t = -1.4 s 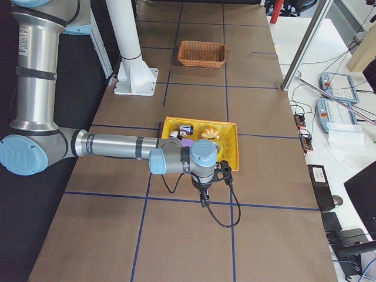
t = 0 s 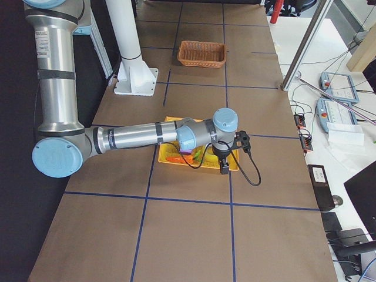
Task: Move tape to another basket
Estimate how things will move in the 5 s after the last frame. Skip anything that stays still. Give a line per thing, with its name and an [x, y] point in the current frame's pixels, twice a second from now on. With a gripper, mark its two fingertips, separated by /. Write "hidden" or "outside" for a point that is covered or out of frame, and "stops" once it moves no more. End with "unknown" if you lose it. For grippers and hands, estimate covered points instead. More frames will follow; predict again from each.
yellow tape roll: [212, 152] [212, 152] [212, 152] [212, 152] [212, 152] [212, 152] [213, 151] [214, 149] [218, 138] [223, 125] [228, 112]
robot's left gripper: outside/[207, 1] outside/[207, 0] outside/[207, 0] outside/[207, 0] outside/[207, 0] outside/[207, 0] outside/[207, 0] outside/[207, 0] outside/[208, 0] outside [219, 2]/[216, 6]
robot's right gripper: [218, 154]/[222, 171] [219, 141]/[225, 157] [218, 141]/[224, 155] [215, 144]/[220, 158] [213, 147]/[219, 161] [213, 151]/[218, 164] [213, 155]/[216, 164] [216, 154]/[218, 156] [223, 147]/[224, 150] [227, 132]/[228, 135] [228, 116]/[228, 119]

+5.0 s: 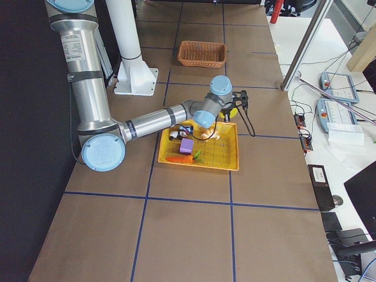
yellow tape roll: [228, 111] [221, 96] [214, 81] [204, 67] [194, 55] [188, 45] [181, 34] [176, 28] [174, 27] [172, 25] [171, 25]
robot's left gripper: [219, 3]/[216, 6] [217, 8]/[217, 8] [210, 8]/[210, 3] [198, 18]/[198, 9] [183, 23]/[182, 10] [179, 21]/[178, 6] [175, 20]/[175, 3] [174, 21]/[174, 4] [174, 23]/[174, 6] stops
robot's right gripper: [228, 115]/[228, 118] [222, 101]/[222, 105] [215, 88]/[215, 91] [206, 76]/[207, 80] [195, 62]/[195, 65] [182, 44]/[183, 48] [179, 37]/[179, 40] [177, 35]/[178, 39] [174, 33]/[175, 36] stops

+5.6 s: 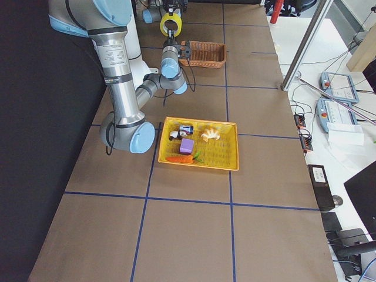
yellow tape roll: [170, 25] [169, 24] [170, 23] [172, 22] [175, 20] [183, 25] [193, 32] [200, 35] [204, 40] [203, 46] [202, 51]
robot's left gripper: [171, 23]/[171, 12] [171, 20]/[171, 16] [171, 18]/[172, 14] [172, 16]/[173, 13] [175, 15]/[175, 11] [184, 21]/[185, 18] [196, 33]/[196, 31] [203, 41]/[203, 41] [207, 43]/[207, 44] [206, 50]/[206, 51] [202, 56]/[202, 58]
robot's right gripper: [172, 31]/[172, 35] [170, 31]/[170, 35] [169, 27]/[170, 41] [169, 28]/[171, 43] [167, 31]/[169, 47] [181, 41]/[181, 58] [200, 57]/[198, 73] [209, 78]/[207, 93] [214, 102]/[215, 116] [216, 115]/[222, 128] [215, 115]/[221, 129]

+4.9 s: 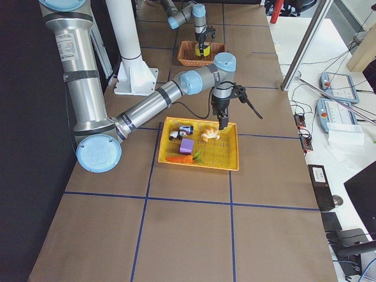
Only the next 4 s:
robot's left gripper: [203, 55]/[203, 57] [204, 51]/[203, 56] [215, 27]/[211, 34] [219, 2]/[214, 8] outside outside stops
robot's right gripper: [215, 116]/[221, 129] [215, 115]/[221, 129] [213, 128]/[220, 143] [206, 159]/[213, 178] [201, 175]/[205, 195] [201, 176]/[204, 196] stops

